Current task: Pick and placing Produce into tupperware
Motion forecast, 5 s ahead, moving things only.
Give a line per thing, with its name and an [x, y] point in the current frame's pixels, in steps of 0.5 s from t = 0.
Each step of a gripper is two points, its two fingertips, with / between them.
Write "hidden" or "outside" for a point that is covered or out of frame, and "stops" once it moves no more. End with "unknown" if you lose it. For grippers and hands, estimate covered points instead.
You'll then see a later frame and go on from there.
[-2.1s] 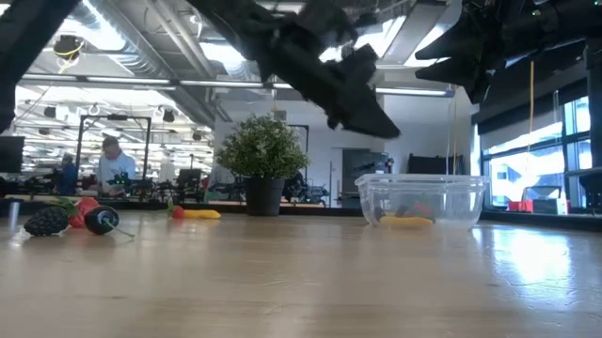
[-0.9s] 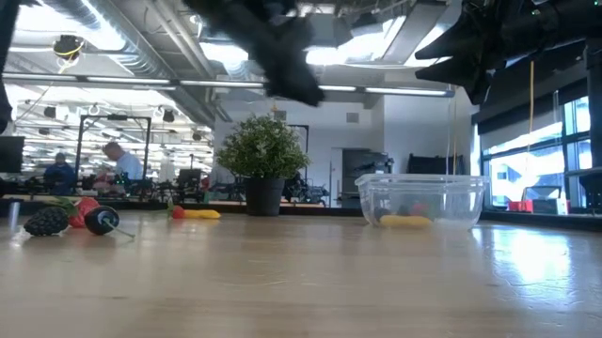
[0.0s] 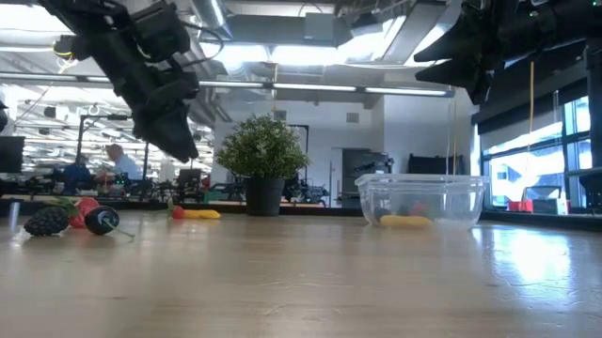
small red strawberry: [177, 212] [177, 212] [177, 212] hidden hidden hidden [272, 146] [356, 121] [392, 154] [404, 174] [412, 192]
robot's left gripper: [187, 161]/[195, 157] [173, 172]/[183, 170] [172, 200]/[184, 201] [171, 218]/[181, 221] [173, 219]/[179, 220] [174, 216]/[179, 217] [281, 132]/[286, 125] [382, 124]/[389, 117] [399, 166]/[407, 160] [393, 134]/[403, 126] [321, 41]/[325, 33]
robot's right gripper: [414, 59]/[414, 76] [412, 60]/[413, 77] [410, 63]/[412, 79] [410, 63]/[412, 79] [410, 63]/[412, 79] [410, 63]/[412, 79] [408, 55]/[410, 72] [406, 29]/[406, 48] [406, 29]/[406, 48] stops

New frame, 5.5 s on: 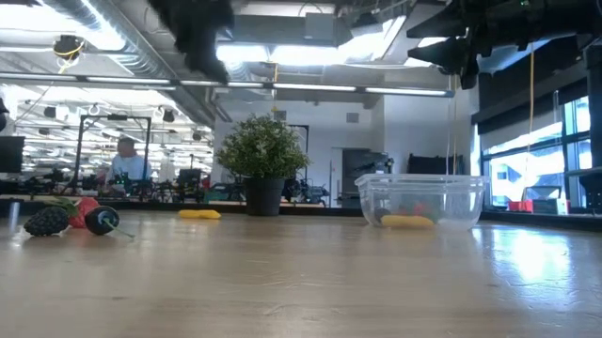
yellow baby corn: [199, 214] [199, 214] [199, 214] [199, 214] [199, 214] [197, 214] [254, 161] [346, 109] [388, 150] [409, 184] [415, 215]
robot's left gripper: [226, 86]/[226, 82] [203, 160]/[203, 159] [195, 167]/[194, 166] [201, 187]/[198, 189] [201, 220]/[198, 224] [194, 226]/[193, 226] [270, 163]/[270, 163] [361, 105]/[361, 105] [413, 146]/[413, 146] [407, 165]/[410, 163] [385, 150]/[394, 140]

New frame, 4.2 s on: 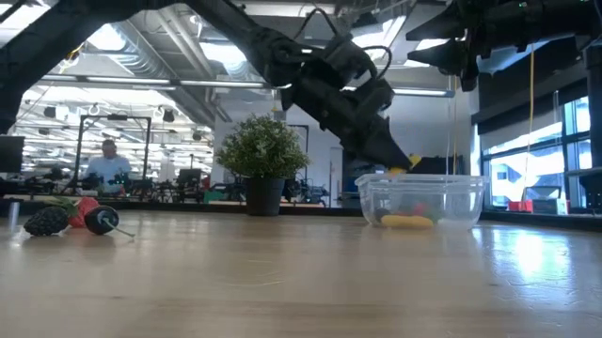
yellow baby corn: [405, 166] [412, 196] [417, 221] stops
dark cherry with stem: [102, 221] [102, 221] [102, 221] [102, 221] [102, 221] [102, 221] [102, 221] [103, 221] [112, 216] [174, 179] [312, 128]
robot's left gripper: [408, 166]/[408, 166] [406, 165]/[411, 161] [356, 97]/[362, 85] [245, 34]/[234, 10] [146, 110]/[123, 85] [143, 174]/[105, 167] [127, 225]/[87, 226] [122, 228]/[87, 229] [121, 228]/[98, 229] [186, 189]/[172, 188] [324, 120]/[324, 119]

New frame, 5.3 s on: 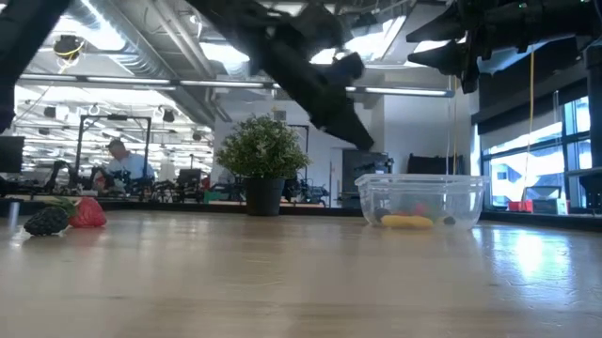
dark cherry with stem: [364, 142] [388, 172] [393, 190] [398, 208] [400, 215] stops
robot's left gripper: [368, 145]/[370, 144] [390, 173]/[394, 174] [385, 172]/[391, 174] [339, 86]/[342, 85] [207, 49]/[206, 40] [98, 100]/[104, 96] [101, 144]/[119, 135] [87, 179]/[102, 178] [79, 211]/[90, 217] [71, 225]/[81, 233] [76, 227]/[81, 232]

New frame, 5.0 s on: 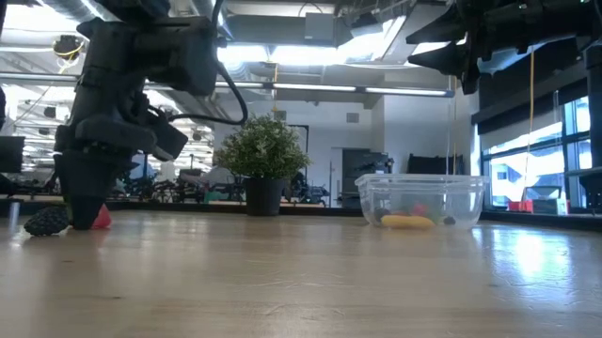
large red strawberry: [92, 214] [120, 211] [125, 211] [196, 176] [320, 81] [380, 100] [397, 145] [399, 158] [415, 189] [427, 213] [427, 213]
robot's left gripper: [76, 227]/[81, 232] [82, 229]/[84, 231] [87, 230]/[88, 230] [166, 188]/[166, 188] [308, 99]/[308, 98] [374, 116]/[374, 116] [390, 165]/[390, 165] [383, 172]/[383, 172] [376, 177]/[376, 177] [374, 172]/[377, 169] [312, 48]/[314, 43]

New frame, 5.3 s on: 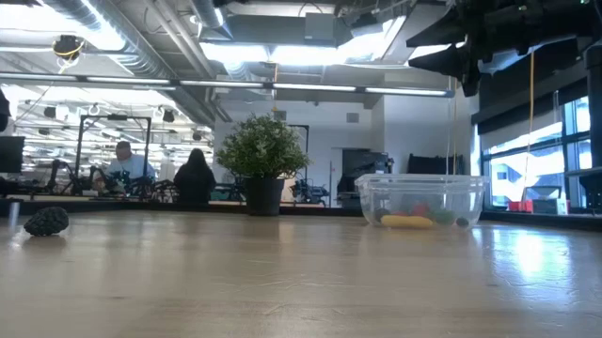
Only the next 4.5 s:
blackberry: [47, 222] [47, 222] [47, 222] [47, 222] [47, 222] [47, 222] [47, 222] [45, 223] [206, 140] [334, 73]
robot's left gripper: [247, 3]/outside [180, 37]/[169, 11] [99, 119]/[104, 108] [60, 162]/[79, 155] [41, 202]/[59, 204] [49, 223]/[65, 229] [47, 230]/[57, 235] [49, 231]/[53, 234] [211, 162]/[216, 158] [351, 73]/[355, 65]

